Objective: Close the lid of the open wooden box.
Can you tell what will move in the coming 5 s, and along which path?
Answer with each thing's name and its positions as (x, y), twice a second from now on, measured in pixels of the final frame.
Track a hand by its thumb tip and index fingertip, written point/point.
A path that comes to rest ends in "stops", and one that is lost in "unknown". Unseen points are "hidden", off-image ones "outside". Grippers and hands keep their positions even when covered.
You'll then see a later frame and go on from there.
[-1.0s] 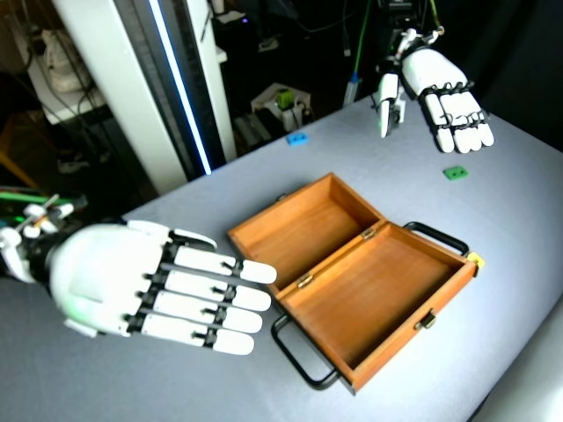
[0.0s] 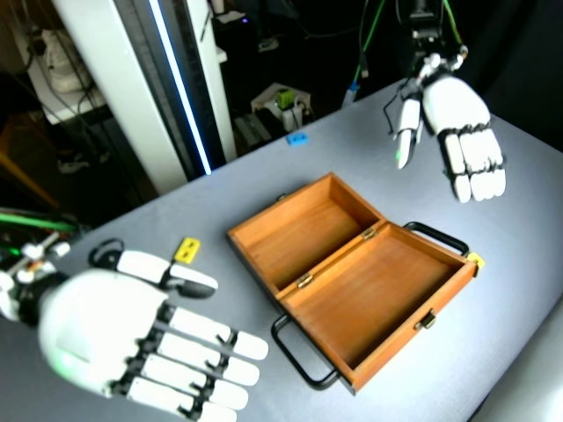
wooden box lid with black handles: (376, 299) (376, 299) (376, 299) (377, 297) (377, 296) (377, 296) (370, 272) (360, 243) (351, 213) (336, 193) (318, 185)
left robot hand: (216, 287)/(267, 350) (225, 314)/(273, 384) (239, 317)/(290, 380) (248, 315)/(298, 372) (252, 314)/(300, 368) (260, 315)/(306, 367) (263, 293)/(313, 344) (264, 266)/(320, 314) (266, 239)/(327, 284) (247, 208)/(311, 246) (228, 187)/(296, 214)
right robot hand: (400, 167)/(464, 201) (404, 196)/(467, 235) (402, 209)/(460, 247) (392, 214)/(450, 249) (389, 216)/(446, 248) (392, 218)/(447, 250) (391, 204)/(446, 241) (388, 186)/(445, 228) (385, 168)/(444, 216) (377, 146)/(437, 191) (370, 126)/(422, 178)

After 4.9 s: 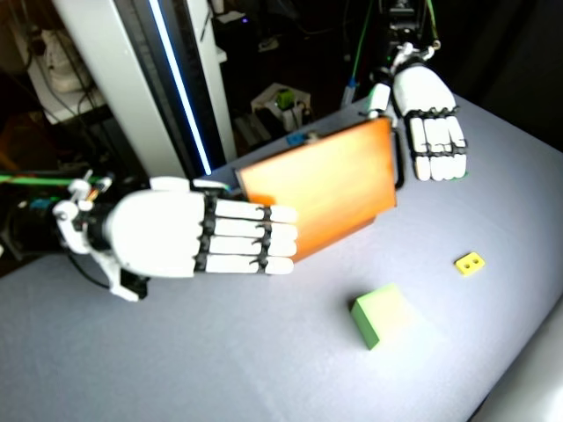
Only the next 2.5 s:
wooden box lid with black handles: (318, 186) (315, 183) (313, 185) (312, 186) (312, 195) (311, 197)
left robot hand: (229, 187)/(296, 215) (227, 185)/(292, 210) (218, 173)/(286, 188) (210, 170)/(277, 182) (207, 168)/(276, 180) (216, 176)/(280, 194)
right robot hand: (371, 127)/(424, 179) (365, 122)/(416, 172) (363, 126)/(412, 170) (362, 129)/(411, 170) (362, 132)/(412, 163) (372, 124)/(432, 146)

